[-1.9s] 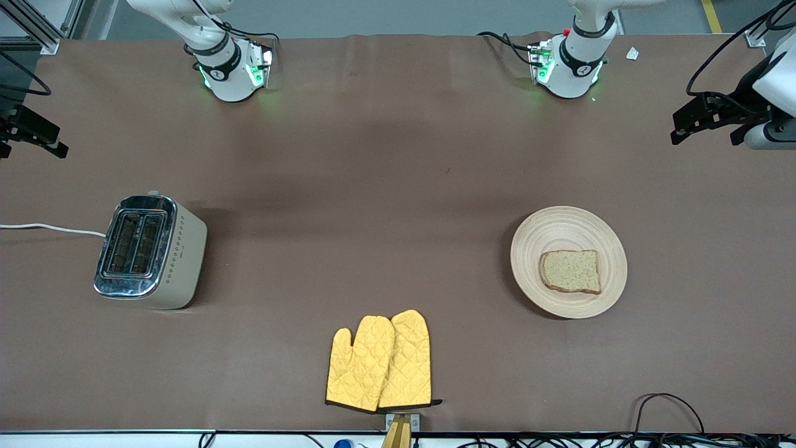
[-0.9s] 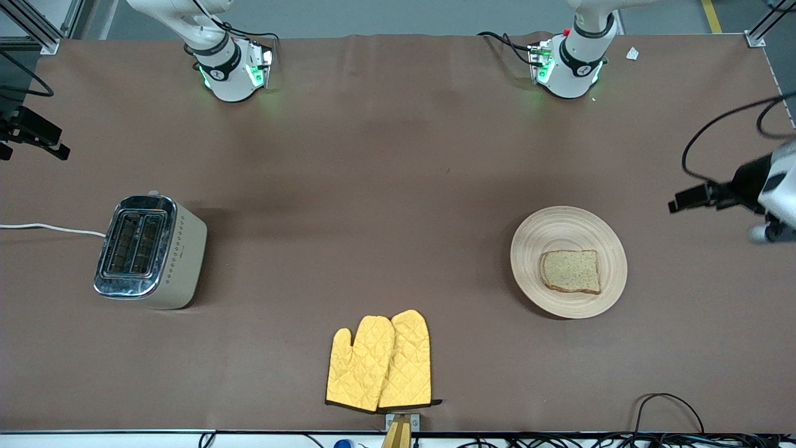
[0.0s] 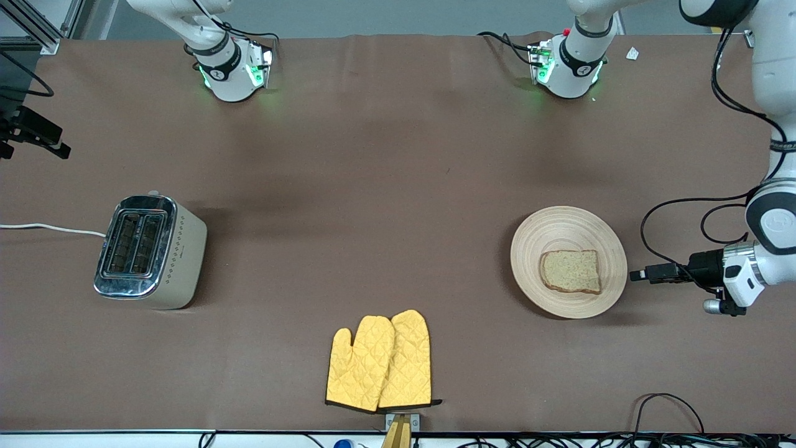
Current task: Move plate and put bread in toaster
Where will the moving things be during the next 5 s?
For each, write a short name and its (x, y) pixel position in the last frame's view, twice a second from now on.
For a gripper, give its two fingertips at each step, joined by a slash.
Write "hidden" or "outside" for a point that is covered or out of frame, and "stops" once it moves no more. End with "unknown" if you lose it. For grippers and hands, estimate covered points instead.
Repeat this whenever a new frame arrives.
round wooden plate: (568, 261) (568, 261) (568, 261) (567, 262) (556, 263) (521, 261) (470, 257) (423, 253) (400, 246) (378, 239) (367, 235)
slice of bread: (571, 271) (571, 271) (571, 271) (569, 271) (559, 271) (523, 271) (473, 267) (426, 263) (404, 255) (382, 248) (371, 244)
robot's left gripper: (631, 277)/(649, 280) (619, 276)/(628, 279) (616, 277)/(621, 278) (611, 273)/(613, 274) (604, 273)/(605, 274) (570, 273)/(571, 275) (526, 271)/(527, 272) (465, 263)/(466, 264) (427, 248)/(428, 249) (411, 243)/(412, 244) (431, 266)/(444, 272)
robot's right gripper: (14, 154)/(66, 154) (14, 154)/(67, 154) (14, 154)/(67, 154) (14, 154)/(67, 154) (14, 154)/(67, 154) (14, 154)/(66, 154) (14, 154)/(66, 154) (13, 154)/(66, 154) (13, 154)/(66, 154) (16, 155)/(68, 155) (92, 180)/(138, 174)

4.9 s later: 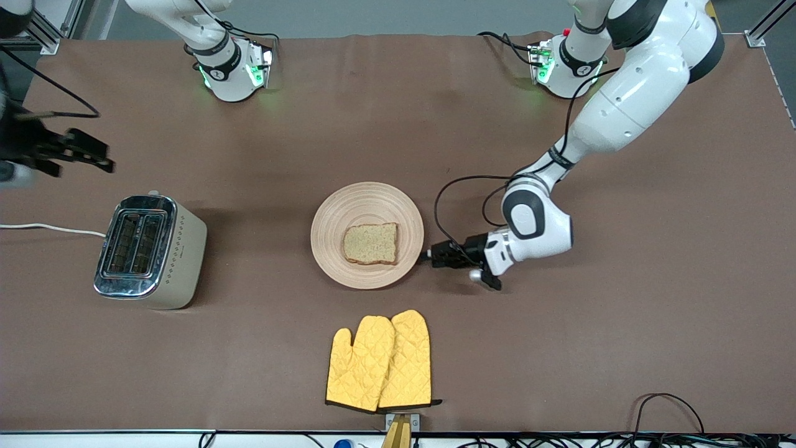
slice of bread: (371, 244) (371, 244) (371, 244) (371, 244) (368, 245) (347, 250) (326, 256) (269, 257) (211, 257) (172, 258) hidden
robot's left gripper: (420, 256)/(430, 262) (482, 292)/(496, 295) (529, 303)/(545, 309) (586, 311)/(605, 315) (630, 278)/(664, 281) (661, 222)/(708, 222) (673, 158)/(726, 156) (669, 143)/(723, 141) (666, 134)/(720, 130) (660, 132)/(713, 127) (659, 132)/(713, 127)
robot's right gripper: (60, 171)/(109, 168) (188, 214)/(229, 210) (287, 237)/(324, 239) (324, 251)/(351, 252) (333, 251)/(346, 252) (341, 251)/(342, 251) (307, 247)/(307, 247) (232, 248)/(233, 248) (150, 243)/(150, 243) (109, 234)/(110, 234) (72, 231)/(73, 231)

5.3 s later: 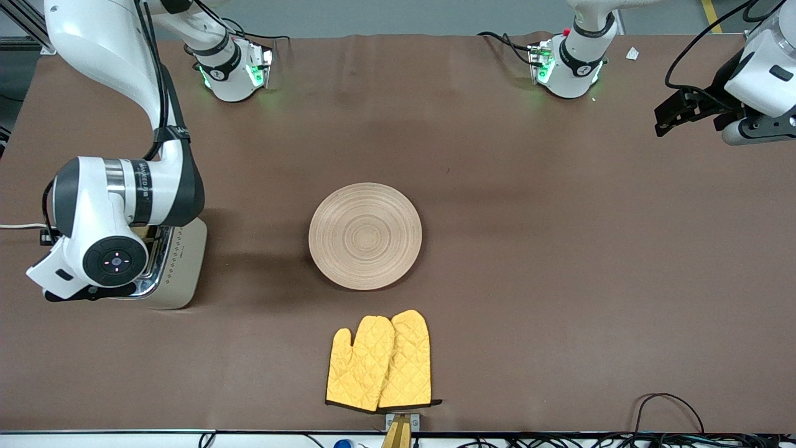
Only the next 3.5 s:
robot's right gripper: (79, 231)/(80, 231) (97, 231)/(97, 231) (106, 236)/(107, 237) (100, 248)/(131, 250) (38, 218)/(91, 226) (1, 185)/(56, 191) (19, 157)/(70, 163) (7, 148)/(58, 157)

